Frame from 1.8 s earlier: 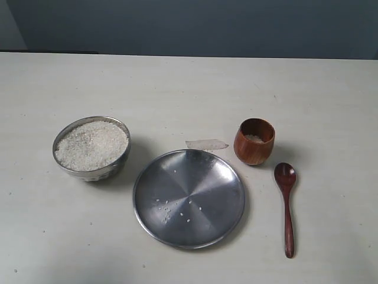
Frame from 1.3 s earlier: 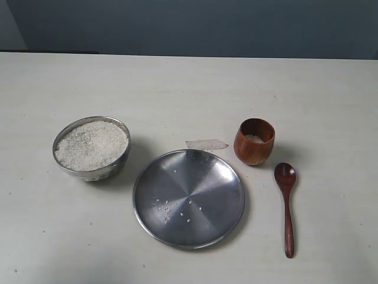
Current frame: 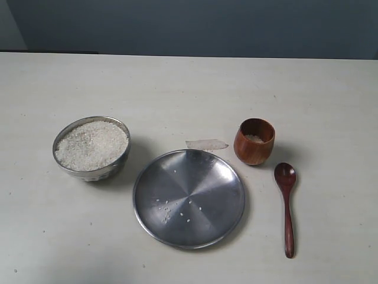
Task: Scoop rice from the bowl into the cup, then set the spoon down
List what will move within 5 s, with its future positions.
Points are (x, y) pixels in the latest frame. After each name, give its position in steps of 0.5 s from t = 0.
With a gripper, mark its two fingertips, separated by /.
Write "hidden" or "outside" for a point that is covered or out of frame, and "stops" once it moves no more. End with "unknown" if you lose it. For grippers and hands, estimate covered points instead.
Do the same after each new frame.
dark red wooden spoon: (286, 208) (286, 208) (286, 208) (286, 208) (286, 208) (286, 208) (286, 208) (286, 208) (288, 208) (294, 208) (298, 208)
robot's right gripper: outside outside (344, 119)/(344, 119) (325, 130)/(325, 130) (309, 142)/(309, 142) (294, 184)/(294, 184) (302, 218)/(302, 218) (287, 225)/(287, 225) (280, 232)/(280, 232) (284, 232)/(284, 232) (304, 217)/(304, 217)

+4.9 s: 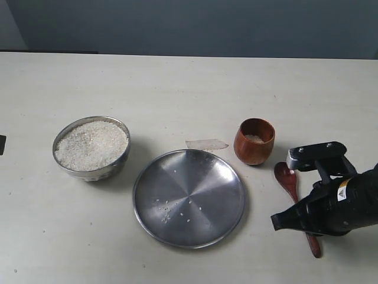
dark red wooden spoon: (298, 208) (298, 208) (298, 208) (298, 208) (298, 208) (298, 208) (309, 183) (335, 121) (255, 98) (173, 99) (136, 114)
robot's right gripper: (299, 221)/(299, 221) (332, 223)/(332, 223) (316, 230)/(336, 227) (308, 225)/(328, 222) (303, 236)/(323, 232) (299, 239)/(317, 235) (301, 230)/(311, 228) (342, 150)/(354, 146) (258, 126)/(266, 117) (188, 122)/(193, 111) (155, 129)/(157, 118)

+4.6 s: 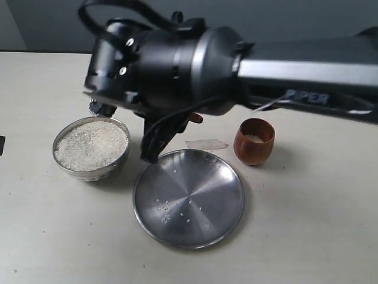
dark red wooden spoon: (157, 99) (131, 118) (113, 135) (103, 148) (104, 150) (107, 151) (117, 147) (123, 140) (125, 111) (205, 94) (264, 116)
robot's right gripper: (180, 122)/(184, 112) (153, 129)/(154, 118) (145, 144)/(146, 134) (146, 159)/(146, 148) (135, 167)/(137, 156) (139, 168)/(143, 158) (141, 169)/(147, 160) (140, 162)/(147, 153) (135, 137)/(143, 130) (230, 119)/(238, 112) (302, 151)/(310, 145)

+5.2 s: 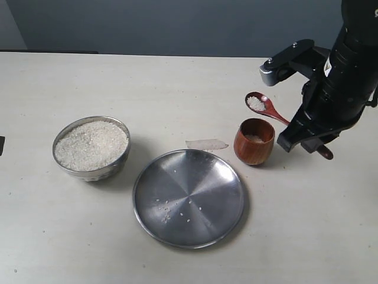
dark red wooden spoon: (288, 124) (302, 118) (301, 120) (295, 121) (288, 122) (294, 124) (293, 119) (300, 121) (303, 130) (307, 134) (307, 130)
robot's right gripper: (307, 147)/(315, 141) (319, 141)/(328, 134) (317, 144)/(326, 137) (310, 143)/(319, 137) (304, 150)/(313, 144) (310, 152)/(318, 145) (314, 141)/(321, 132) (322, 146)/(329, 138) (325, 153)/(332, 144) (332, 156)/(338, 146) (335, 150)/(341, 140)

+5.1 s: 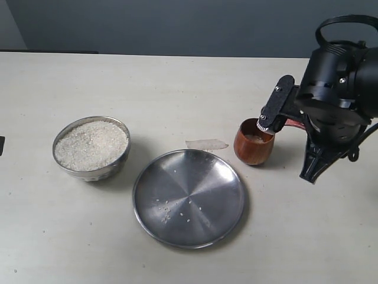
dark red wooden spoon: (307, 129) (304, 131) (306, 129) (308, 128) (304, 127) (291, 127) (256, 140) (207, 176) (195, 186) (193, 190) (193, 191)
robot's right gripper: (333, 150)/(338, 140) (332, 152)/(337, 141) (333, 150)/(338, 140) (336, 149)/(342, 138) (326, 149)/(331, 138) (325, 148)/(329, 137) (261, 164)/(269, 156) (209, 208)/(217, 202) (198, 213)/(213, 203) (216, 149)/(217, 148) (320, 141)/(320, 141)

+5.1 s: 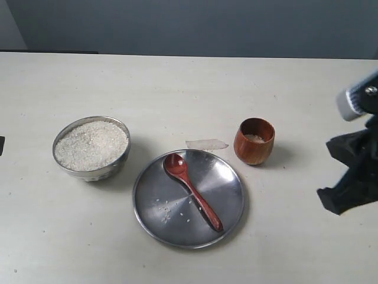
robot's right gripper: (339, 152)/(339, 151) outside outside outside outside outside outside outside outside outside outside

